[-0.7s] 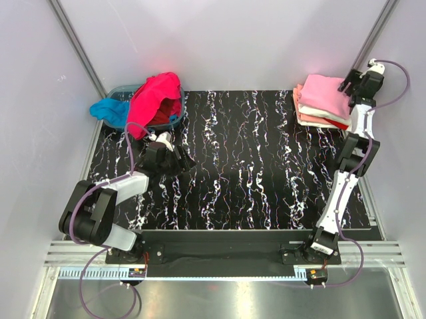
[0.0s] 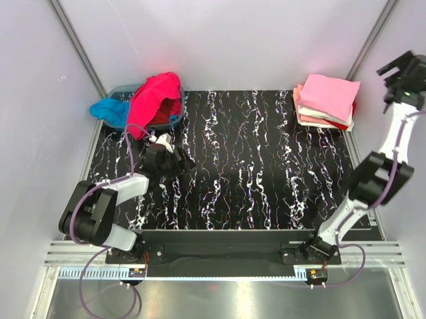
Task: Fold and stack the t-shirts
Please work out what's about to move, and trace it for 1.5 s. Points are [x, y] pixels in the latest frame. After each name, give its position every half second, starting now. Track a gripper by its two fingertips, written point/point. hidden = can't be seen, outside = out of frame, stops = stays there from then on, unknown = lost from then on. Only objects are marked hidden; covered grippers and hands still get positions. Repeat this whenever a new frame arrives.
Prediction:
robot's right gripper: [387, 67]/[403, 86] [244, 127]/[263, 132] [231, 175]/[247, 175] [230, 173]/[247, 173]

